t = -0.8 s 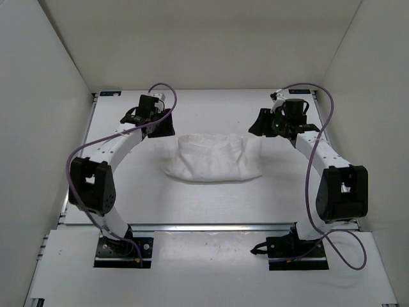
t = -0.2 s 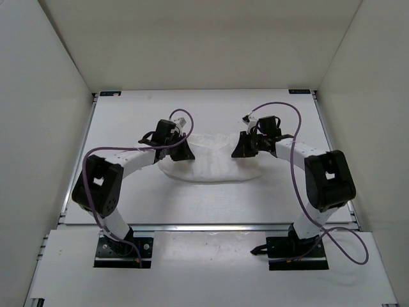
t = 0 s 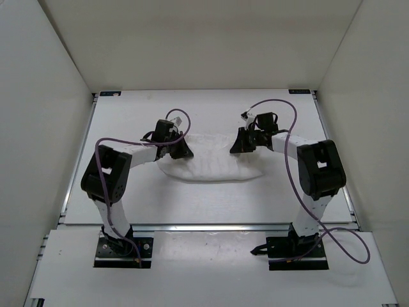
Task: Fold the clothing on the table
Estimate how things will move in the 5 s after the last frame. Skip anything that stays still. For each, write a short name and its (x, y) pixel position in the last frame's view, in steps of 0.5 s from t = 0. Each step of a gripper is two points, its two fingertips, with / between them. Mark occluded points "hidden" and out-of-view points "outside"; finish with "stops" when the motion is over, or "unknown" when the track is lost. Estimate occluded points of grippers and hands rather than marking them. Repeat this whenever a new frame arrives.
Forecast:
white garment: (212, 158) (212, 153) (209, 152) (210, 152) (211, 152) (215, 149) (222, 143) (224, 143) (221, 145) (216, 146) (212, 146)
robot's left gripper: (193, 154)/(193, 154) (189, 147)/(189, 147) (180, 125)/(194, 123) (164, 154)/(176, 153) (166, 161)/(177, 161) (176, 160)/(179, 160) (200, 157)/(202, 157) (210, 158)/(212, 158) (209, 160)/(211, 160) (202, 162)/(206, 161) (180, 132)/(190, 128)
robot's right gripper: (230, 151)/(230, 151) (239, 145)/(239, 145) (240, 116)/(253, 115) (243, 162)/(259, 160) (242, 163)/(254, 161) (249, 161)/(249, 161) (244, 125)/(244, 125) (216, 139)/(216, 139) (205, 152)/(206, 151) (214, 130)/(216, 129) (221, 147)/(221, 147)

